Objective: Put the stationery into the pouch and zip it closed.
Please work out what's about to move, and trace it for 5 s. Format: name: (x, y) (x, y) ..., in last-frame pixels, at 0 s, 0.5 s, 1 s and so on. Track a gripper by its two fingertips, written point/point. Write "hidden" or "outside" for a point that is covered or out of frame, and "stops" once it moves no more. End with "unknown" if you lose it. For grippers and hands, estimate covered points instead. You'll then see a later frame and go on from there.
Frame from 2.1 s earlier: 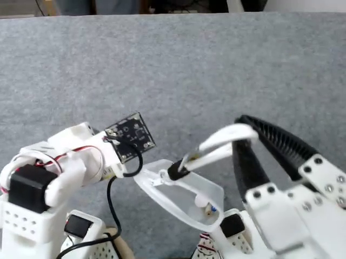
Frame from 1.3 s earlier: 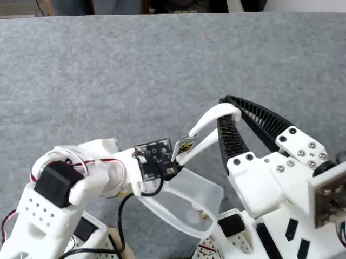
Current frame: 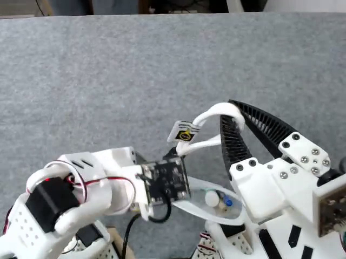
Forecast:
translucent white zipper pouch: (194, 199) (195, 198) (196, 198) (197, 198) (197, 191) (197, 185) (195, 182) (189, 173) (175, 164) (166, 161) (161, 156)
left gripper: (159, 172)/(163, 189) (162, 176)/(166, 191) (166, 179)/(169, 192) (169, 182)/(172, 194) (175, 178)/(178, 188) (181, 174)/(183, 181) (183, 173)/(184, 177) (172, 166)/(173, 170) (151, 160)/(153, 164) (141, 158)/(143, 161) (137, 151)/(139, 155)
right gripper: (224, 105)/(230, 101) (222, 104)/(228, 101) (221, 104)/(227, 101) (219, 104)/(225, 100) (219, 104)/(225, 100) (219, 104)/(225, 100) (219, 104)/(225, 100) (222, 105)/(228, 102) (236, 105)/(243, 101) (243, 97)/(250, 95) (245, 90)/(251, 87)

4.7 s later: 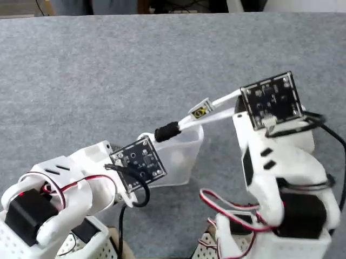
translucent white zipper pouch: (163, 159) (160, 154) (161, 151) (206, 148) (263, 142) (252, 126) (227, 119) (203, 119) (196, 160) (196, 183) (193, 179)
left gripper: (138, 155)/(139, 159) (137, 148)/(138, 151) (140, 145)/(142, 148) (133, 144)/(136, 149) (119, 140)/(124, 147) (96, 121)/(117, 130) (81, 112)/(111, 121) (71, 107)/(97, 116) (82, 106)/(111, 117) (106, 117)/(135, 137) (130, 137)/(156, 165)
right gripper: (242, 93)/(249, 91) (246, 88)/(253, 85) (273, 74)/(281, 71) outside outside (282, 39)/(290, 36) (236, 52)/(243, 49) (223, 99)/(230, 96) (235, 145)/(241, 140) (237, 144)/(244, 140) (229, 108)/(236, 104)

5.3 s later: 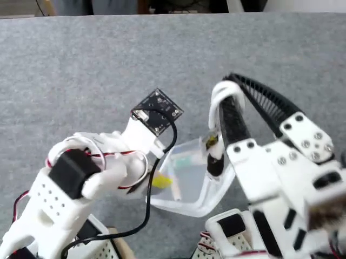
translucent white zipper pouch: (192, 178) (188, 171) (185, 165) (176, 138) (167, 112) (194, 106) (193, 117) (185, 164) (188, 167) (195, 157) (198, 151)
left gripper: (147, 149)/(172, 181) (160, 156)/(184, 192) (172, 163)/(196, 202) (161, 136)/(182, 163) (149, 109)/(168, 125) (122, 92)/(155, 114) (115, 80)/(154, 103) (116, 81)/(155, 105) (119, 97)/(153, 122) (122, 116)/(151, 143) (123, 128)/(150, 157)
right gripper: (225, 79)/(232, 75) (235, 44)/(242, 40) (244, 9)/(251, 6) (251, 8)/(258, 5) (257, 8)/(264, 4) (255, 10)/(263, 7) (227, 20)/(234, 16) (236, 53)/(245, 48) (241, 57)/(250, 52) (242, 53)/(251, 48) (222, 57)/(230, 52)

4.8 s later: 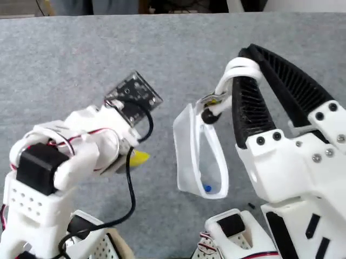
translucent white zipper pouch: (199, 151) (182, 148) (159, 145) (158, 146) (157, 146) (158, 147) (163, 159) (169, 171) (171, 177) (169, 175) (169, 170)
left gripper: (123, 127)/(150, 156) (117, 122)/(146, 150) (114, 119)/(139, 145) (128, 134)/(142, 156) (136, 133)/(144, 146) (110, 104)/(122, 121) (109, 112)/(130, 131) (108, 119)/(138, 140) (111, 133)/(146, 156) (110, 138)/(147, 156) (104, 144)/(145, 159)
right gripper: (243, 50)/(252, 45) (189, 78)/(196, 73) (159, 110)/(164, 105) (162, 125)/(167, 120) (181, 132)/(186, 127) (188, 124)/(193, 118) (200, 99)/(206, 94) (213, 75)/(220, 70) (220, 50)/(227, 46) (221, 36)/(228, 32) (223, 18)/(230, 15)

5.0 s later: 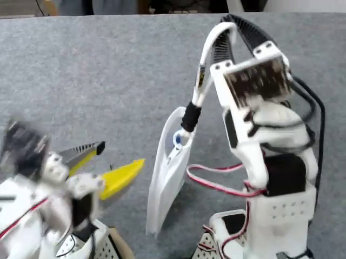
translucent white zipper pouch: (169, 170) (160, 158) (158, 134) (203, 141) (192, 135) (216, 120) (195, 118) (195, 133) (194, 143) stops
left gripper: (104, 144)/(145, 159) (129, 157)/(161, 182) (139, 142)/(171, 164) (99, 110)/(136, 126) (98, 110)/(135, 122) (87, 101)/(123, 108) (87, 100)/(124, 108) (110, 126)/(141, 149) (133, 135)/(162, 161) (146, 137)/(170, 166) (147, 133)/(169, 160)
right gripper: (223, 18)/(230, 15) (225, 10)/(232, 7) (225, 12)/(232, 10) (215, 21)/(222, 17) outside (238, 0)/(247, 0) (203, 23)/(209, 19) (212, 32)/(220, 29) (211, 39)/(218, 36) (212, 46)/(219, 42) (214, 50)/(221, 46)

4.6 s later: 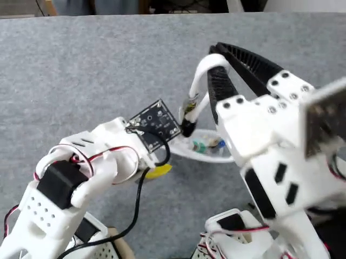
translucent white zipper pouch: (196, 146) (195, 144) (195, 143) (195, 141) (195, 142) (195, 146) (190, 147) (183, 140) (177, 135) (161, 123) (150, 120)
left gripper: (149, 138)/(172, 167) (147, 132)/(168, 158) (146, 126)/(165, 150) (154, 124)/(171, 146) (166, 126)/(181, 150) (172, 130)/(185, 154) (179, 136)/(186, 151) (183, 135)/(185, 140) (173, 131)/(175, 136) (149, 121)/(151, 125) (138, 113)/(141, 118)
right gripper: (212, 47)/(219, 44) (214, 50)/(221, 46) (217, 53)/(223, 49) (217, 53)/(224, 50) (216, 53)/(223, 50) (213, 53)/(220, 50) (214, 54)/(220, 51) (215, 55)/(221, 51) (221, 68)/(235, 62) (234, 98)/(264, 86) (243, 112)/(273, 98)

